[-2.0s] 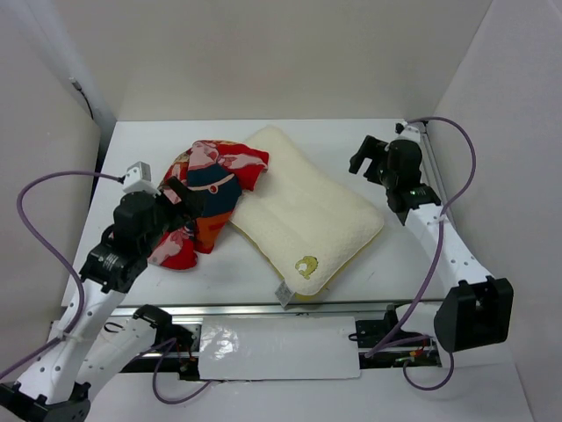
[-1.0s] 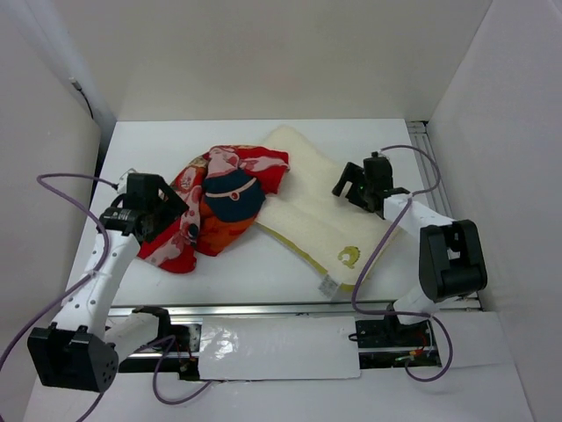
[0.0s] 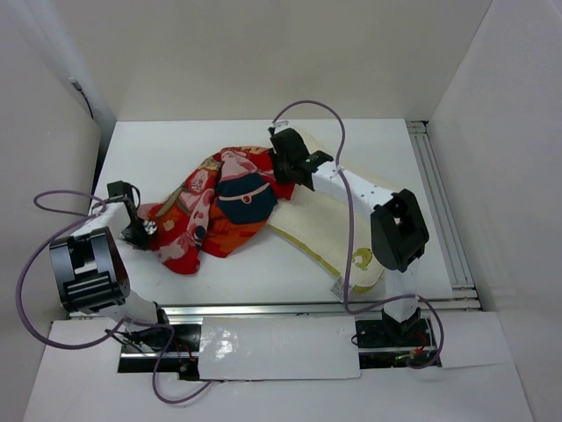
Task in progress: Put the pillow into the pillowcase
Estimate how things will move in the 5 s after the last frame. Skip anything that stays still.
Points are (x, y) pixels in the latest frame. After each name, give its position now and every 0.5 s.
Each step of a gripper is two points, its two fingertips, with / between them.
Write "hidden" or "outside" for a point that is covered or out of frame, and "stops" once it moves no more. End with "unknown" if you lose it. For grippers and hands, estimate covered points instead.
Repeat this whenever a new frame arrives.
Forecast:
red patterned pillowcase: (221, 206) (202, 177) (222, 129) (239, 169) (248, 204) (249, 211) (249, 211) (249, 211) (249, 209) (257, 186) (263, 182)
robot's left gripper: (150, 248)/(155, 240) (117, 166)/(117, 166) (10, 102)/(10, 102) (34, 101)/(34, 101) (121, 164)/(140, 145) (160, 219)/(183, 200) (199, 287)/(227, 275) (207, 295)/(233, 287) (222, 281)/(222, 281) (250, 219)/(250, 219) (355, 198)/(355, 198)
robot's right gripper: (278, 176)/(284, 174) (291, 127)/(291, 127) (421, 44)/(421, 44) (407, 32)/(407, 32) (333, 118)/(341, 118) (349, 146)/(380, 152) (343, 181)/(372, 188) (346, 195)/(372, 203) (350, 200)/(352, 201) (327, 104)/(327, 104) (237, 27)/(237, 27)

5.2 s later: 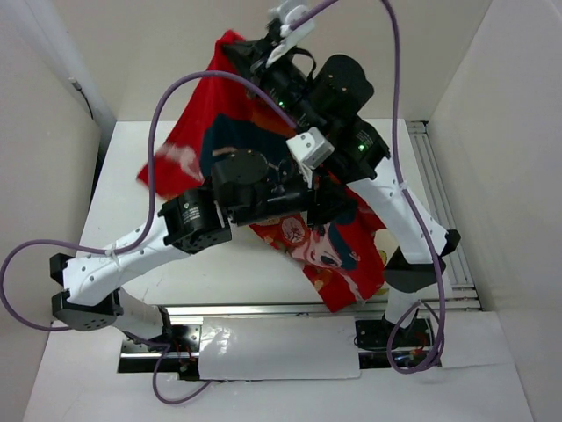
red patterned pillowcase: (265, 180) (268, 225) (272, 259) (272, 259) (272, 259) (234, 178) (196, 118) (195, 142) (211, 189) (204, 209) (200, 228)
robot's left gripper: (355, 198)/(359, 204) (277, 230)/(306, 243) (165, 240)/(189, 219) (174, 252)/(195, 232) (199, 242)/(199, 242) (161, 151)/(161, 151) outside (62, 147)/(62, 147) (82, 217)/(82, 217) (47, 190)/(47, 190) (72, 243)/(75, 210)
robot's right gripper: (222, 44)/(222, 44) (227, 132)/(254, 114) (296, 179)/(326, 173) (297, 239)/(324, 226) (314, 235)/(323, 231) (332, 149)/(332, 149) outside (339, 129)/(339, 129) (304, 191)/(304, 191) (284, 212)/(284, 212) (272, 287)/(274, 283)

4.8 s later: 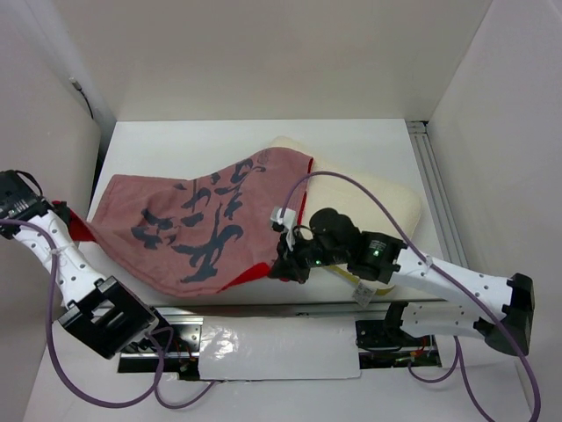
cream pillow: (329, 213) (329, 213) (329, 213) (330, 213) (336, 213) (361, 212) (368, 210) (367, 209) (367, 209) (368, 209) (378, 210)
red patterned pillowcase: (198, 223) (203, 236) (202, 236) (202, 236) (201, 235) (195, 228) (181, 221) (178, 220) (178, 221) (178, 226) (180, 233)
robot's left gripper: (66, 225)/(66, 219) (90, 212)/(102, 180) (242, 189)/(271, 188) (189, 207)/(215, 196) (195, 216)/(214, 207) (185, 205)/(187, 204) (158, 198)/(166, 194) (237, 206)/(258, 208) (256, 268)/(273, 273) (248, 296)/(260, 298) (232, 291)/(262, 297)
robot's right gripper: (269, 273)/(269, 273) (270, 278)/(288, 255) (336, 198)/(366, 203) (344, 211)/(372, 218) (349, 207)/(375, 217) (380, 203)/(405, 217) (387, 187)/(414, 198) (333, 173)/(361, 175) (317, 181)/(341, 182) (337, 181)/(362, 186) (344, 177)/(371, 183)

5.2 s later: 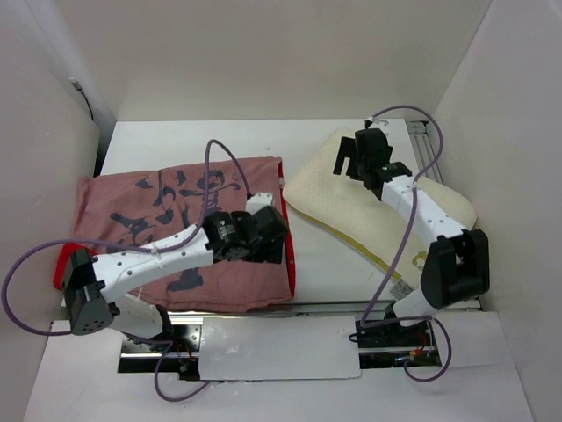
cream pillow: (382, 210) (382, 210) (382, 210) (382, 210) (382, 210) (378, 210) (366, 211) (356, 226) (349, 236) stops
robot's left gripper: (248, 253)/(277, 256) (271, 230)/(294, 234) (270, 233)/(286, 236) (280, 236)/(281, 236) (270, 230)/(270, 230) (270, 216)/(270, 216) (269, 214)/(269, 214) (265, 211)/(265, 211) (267, 216)/(267, 216) (257, 231)/(257, 231) (252, 211)/(252, 211)
robot's right gripper: (341, 167)/(369, 172) (346, 171)/(373, 177) (348, 173)/(374, 180) (348, 174)/(374, 181) (336, 179)/(364, 183) (337, 184)/(337, 184) (330, 188)/(330, 188) (324, 209)/(324, 209) (296, 229)/(308, 230) (292, 190)/(320, 186) (283, 188)/(283, 188)

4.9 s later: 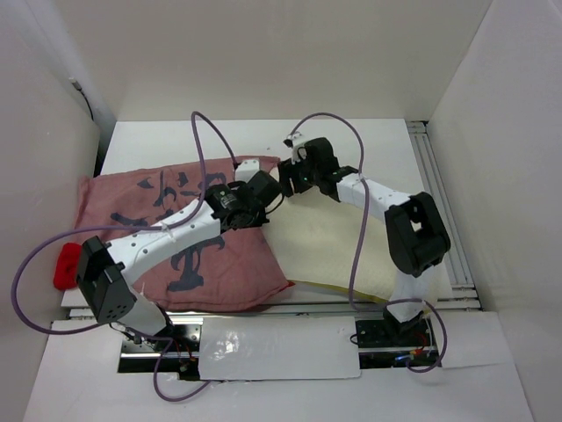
cream pillow: (349, 236) (344, 244) (338, 253) (335, 255) (336, 252) (342, 230) (344, 227) (345, 227) (344, 228) (341, 231) (333, 237)
robot's left gripper: (255, 217)/(255, 217) (249, 209)/(249, 209) (253, 203)/(253, 203) (249, 204)/(249, 204) (260, 212)/(260, 212) (281, 224)/(282, 224) (266, 234)/(282, 237) (265, 242)/(280, 244) (270, 237)/(270, 237) (274, 239)/(274, 239) (285, 243)/(285, 243)
robot's right gripper: (278, 188)/(292, 180) (282, 197)/(282, 197) (271, 230)/(271, 230) (258, 237)/(258, 237) (269, 207)/(269, 207) (287, 161)/(294, 162) (309, 171)/(335, 174) (300, 231)/(325, 225) (284, 255)/(306, 238) (289, 237)/(289, 237) (277, 245)/(277, 245)

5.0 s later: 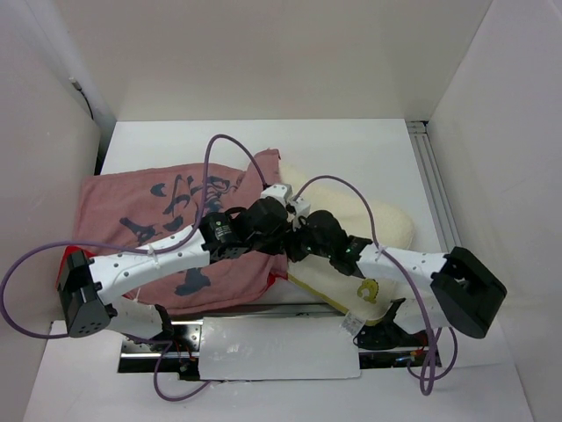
cream pillow: (333, 237) (332, 238) (332, 237) (332, 237) (331, 237) (328, 237) (320, 242) (311, 243) stops
robot's left gripper: (285, 243)/(285, 243) (258, 233)/(277, 235) (264, 165)/(281, 165) (263, 177)/(273, 178) (265, 173)/(265, 173) (270, 162)/(270, 162) (283, 152)/(283, 152) (287, 154)/(287, 154) (278, 161)/(278, 161) (279, 161)/(279, 161) (301, 163)/(301, 163)
robot's right gripper: (277, 247)/(277, 247) (290, 236)/(316, 228) (317, 191)/(346, 191) (305, 167)/(329, 160) (292, 180)/(309, 168) (294, 183)/(294, 183) (280, 185)/(280, 185) (262, 190)/(268, 184) (296, 181)/(315, 167) (304, 209)/(306, 205) (288, 190)/(288, 190)

